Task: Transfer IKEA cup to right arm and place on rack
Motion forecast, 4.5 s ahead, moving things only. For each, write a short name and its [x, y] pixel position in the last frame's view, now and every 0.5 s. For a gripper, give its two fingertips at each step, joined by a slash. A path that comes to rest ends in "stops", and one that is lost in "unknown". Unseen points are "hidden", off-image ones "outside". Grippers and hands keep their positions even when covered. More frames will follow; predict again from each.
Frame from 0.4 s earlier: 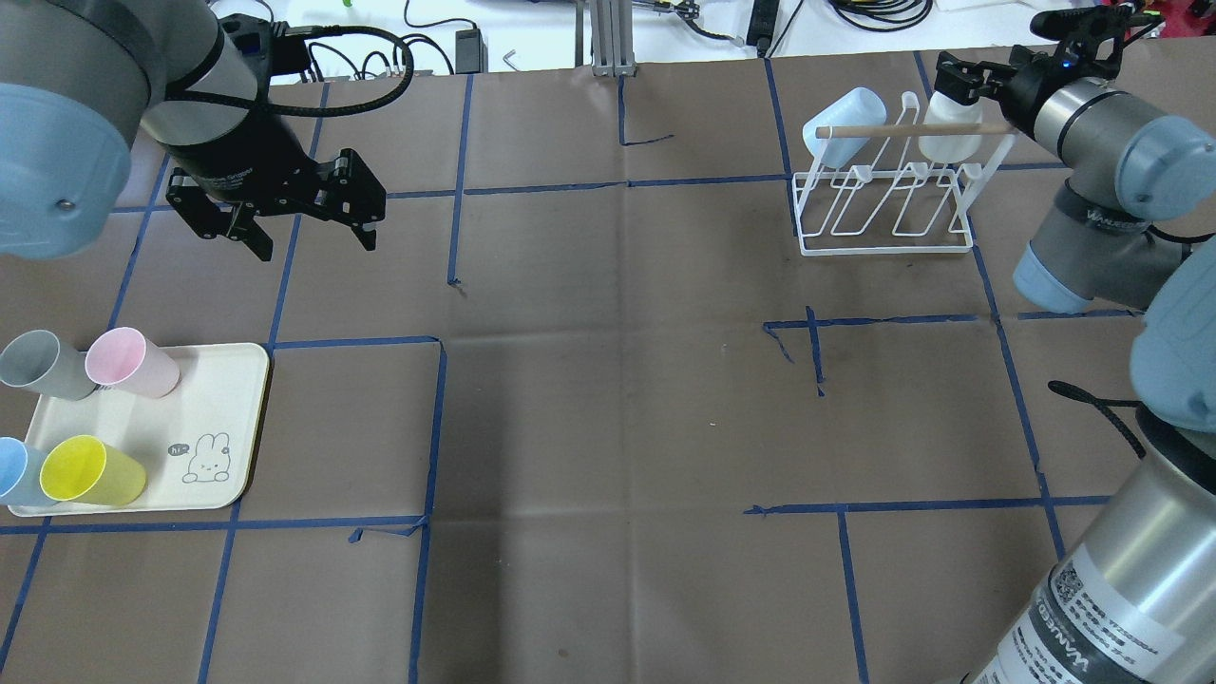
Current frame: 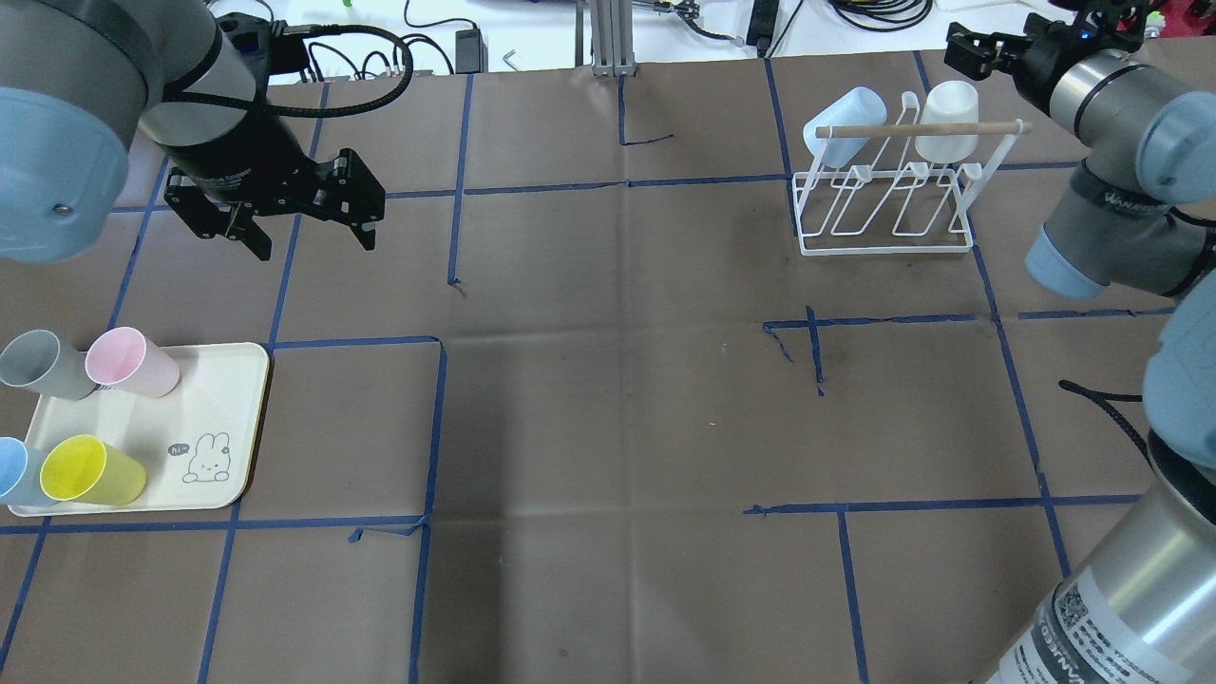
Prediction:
robot's right gripper: [952, 30]/[1023, 22] [895, 10]/[967, 2] [851, 53]/[925, 50] [828, 103]/[909, 111] [816, 168]/[909, 182] [830, 231]/[933, 243] [824, 263]/[926, 274] stops

